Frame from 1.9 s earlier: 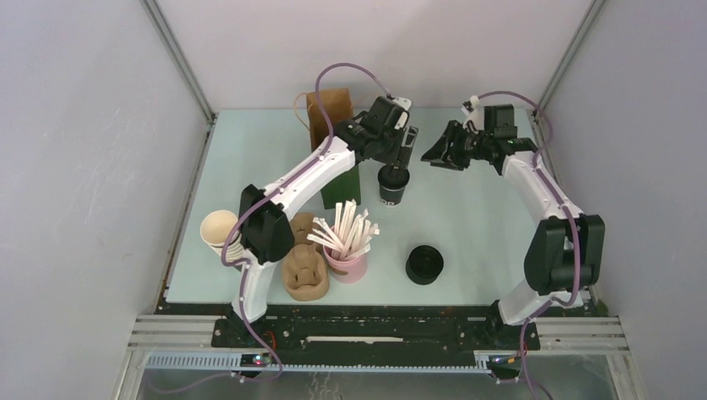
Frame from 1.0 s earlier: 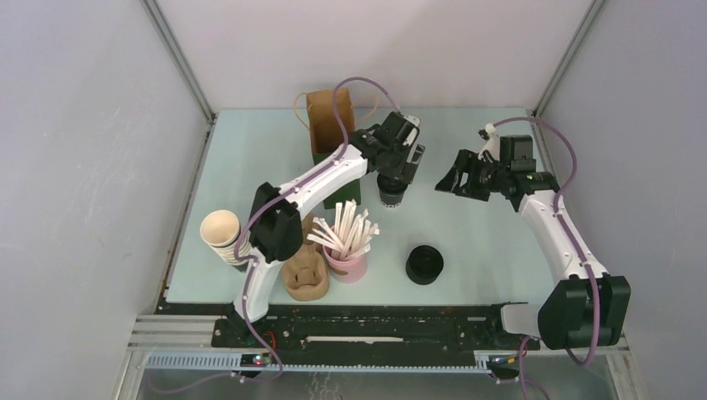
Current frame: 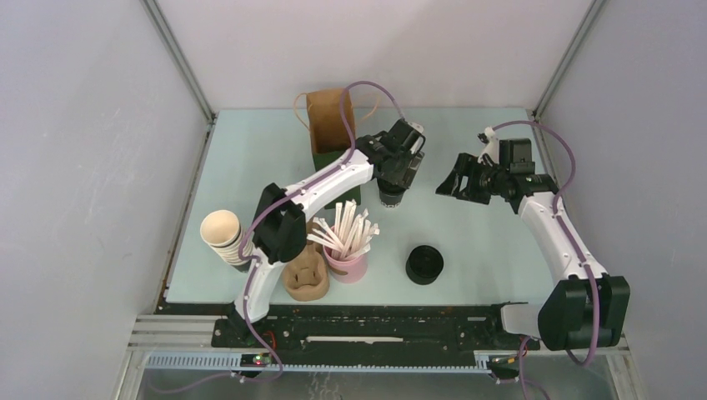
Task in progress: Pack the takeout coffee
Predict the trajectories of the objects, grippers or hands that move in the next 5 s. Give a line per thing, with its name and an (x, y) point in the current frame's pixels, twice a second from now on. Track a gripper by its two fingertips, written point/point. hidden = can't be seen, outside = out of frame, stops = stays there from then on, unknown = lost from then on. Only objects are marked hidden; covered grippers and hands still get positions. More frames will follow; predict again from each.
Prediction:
black lidded coffee cup: (391, 188) (396, 165) (340, 94) (331, 114) (327, 112) (320, 119) (316, 119) (342, 119) (356, 125) (365, 134) (375, 143)
green paper bag: (335, 149) (335, 149) (335, 149) (335, 149) (335, 149) (335, 149) (338, 147) (412, 149) (432, 164) (431, 185) (427, 192)
robot's left gripper: (384, 173)/(405, 182) (383, 153)/(406, 163) (310, 86)/(342, 96) (313, 102)/(342, 109) (311, 99)/(340, 106) (298, 110)/(326, 117) (295, 112)/(323, 116) (318, 107)/(345, 109) (331, 117)/(355, 119) (339, 122)/(362, 124) (345, 126)/(367, 128)
robot's right gripper: (438, 191)/(457, 195) (445, 190)/(466, 194) (446, 194)/(467, 197) (444, 195)/(469, 197) (386, 149)/(404, 154) (362, 86)/(368, 93) (374, 94)/(374, 94) (408, 89)/(408, 89) (396, 145)/(396, 145) (447, 141)/(447, 141) (426, 147)/(426, 147)

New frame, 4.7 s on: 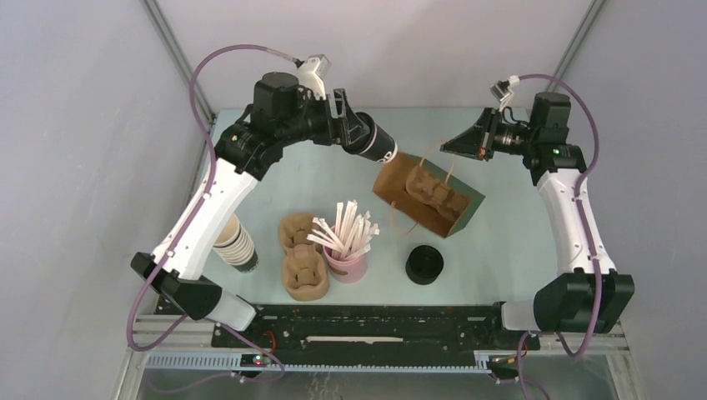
black lidded coffee cup: (370, 138) (380, 147) (390, 155) (396, 162) (402, 164) (410, 162) (414, 158) (404, 150) (387, 146) (382, 158) (383, 163)
green paper bag: (428, 194) (427, 190) (426, 186) (425, 185) (428, 184) (432, 182) (431, 182) (422, 177) (407, 172) (404, 177) (399, 179)
brown pulp cup carrier: (435, 193) (433, 193) (431, 193) (430, 194) (432, 194) (434, 192) (433, 191) (425, 186) (409, 178) (407, 179) (404, 182)
robot's left gripper: (344, 127)/(366, 128) (353, 133)/(374, 135) (369, 141)/(391, 143) (378, 144)/(401, 146) (382, 155)/(405, 156) (389, 159)/(412, 160) (401, 147)/(424, 145) (390, 146)/(414, 145) (369, 134)/(394, 133) (363, 151)/(387, 150) (366, 155)/(388, 151)
robot's right gripper: (441, 147)/(441, 147) (431, 132)/(431, 132) (431, 134)/(431, 134) (440, 140)/(440, 140) (451, 137)/(451, 137) (460, 137)/(460, 137) (459, 134)/(459, 134) (435, 114)/(435, 114) (422, 102)/(422, 102) (417, 136)/(417, 136) (428, 144)/(428, 144)

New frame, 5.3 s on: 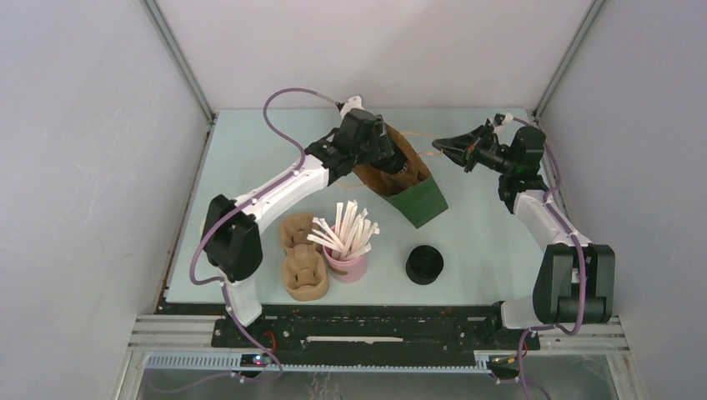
black lidded coffee cup: (389, 156) (390, 159) (392, 163) (388, 162) (371, 157) (368, 160) (373, 165) stops
green paper bag: (401, 176) (401, 174) (401, 173) (396, 172) (375, 169) (373, 171) (378, 174) stops
robot's left gripper: (368, 152)/(390, 145) (368, 158)/(390, 151) (375, 155)/(395, 148) (374, 155)/(395, 148) (354, 151)/(376, 144) (351, 154)/(373, 150) (358, 155)/(380, 152) stops
robot's right gripper: (435, 142)/(435, 142) (436, 142)/(436, 142) (439, 140)/(439, 140) (412, 120)/(412, 120) (391, 109)/(391, 109) (420, 124)/(420, 124) (432, 135)/(432, 135) (428, 142)/(428, 142) (428, 143)/(428, 143) (429, 144)/(429, 144) (429, 149)/(429, 149)

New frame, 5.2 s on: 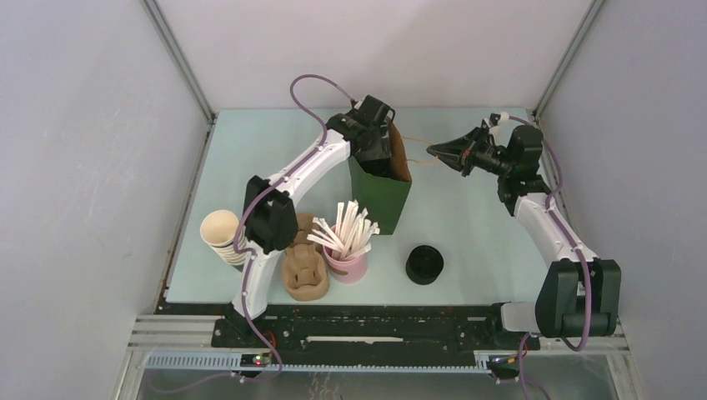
black lidded coffee cup: (376, 168) (371, 169) (366, 170) (366, 170) (368, 170) (373, 169) (385, 167) (421, 169) (436, 170) stops
green paper bag: (380, 177) (372, 176) (365, 175) (365, 176) (369, 175) (378, 174) (391, 173) (426, 173) (443, 175) stops
robot's left gripper: (361, 159)/(382, 157) (354, 165)/(383, 162) (350, 160)/(379, 156) (351, 158)/(377, 155) (356, 149)/(375, 146) (362, 129)/(386, 127) (317, 111)/(349, 110) (297, 188)/(323, 187) (310, 209)/(329, 209) (318, 220)/(332, 221) (322, 220)/(329, 221)
robot's right gripper: (429, 148)/(429, 148) (421, 145)/(421, 145) (418, 148)/(418, 148) (419, 148)/(419, 148) (422, 142)/(422, 142) (428, 140)/(428, 140) (442, 132)/(442, 132) (452, 115)/(452, 115) (463, 124)/(463, 124) (465, 130)/(466, 133) (467, 128)/(469, 136)

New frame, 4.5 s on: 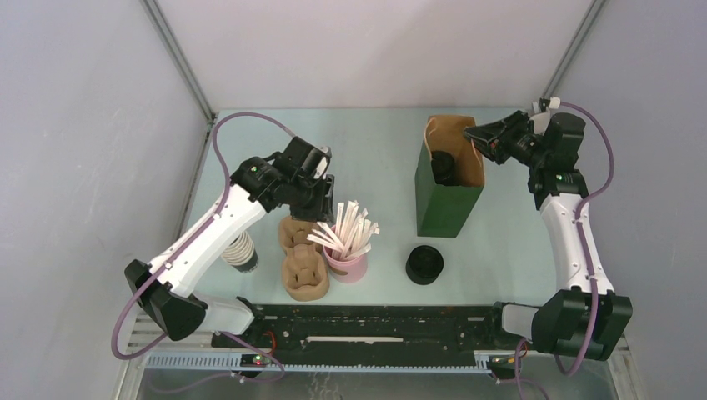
white wrapped straw: (333, 238) (334, 238) (333, 235) (320, 200) (340, 153) (417, 132) (432, 143) hidden hidden hidden hidden
robot's left gripper: (317, 220)/(331, 221) (323, 221)/(329, 221) (320, 217)/(320, 217) (283, 179)/(283, 179) (289, 132)/(289, 132) (388, 105)/(388, 105) (411, 113)/(411, 113) (438, 134)/(442, 137) (404, 105)/(438, 123) (224, 137)/(252, 159) (168, 161)/(197, 180)
robot's right gripper: (465, 130)/(466, 133) (467, 127)/(469, 135) (476, 123)/(480, 137) (488, 122)/(492, 138) (492, 121)/(497, 137) (493, 135)/(500, 147) (480, 168)/(490, 174) (469, 187)/(479, 188) (469, 202)/(480, 200) (482, 238)/(509, 222) (498, 230)/(531, 217)

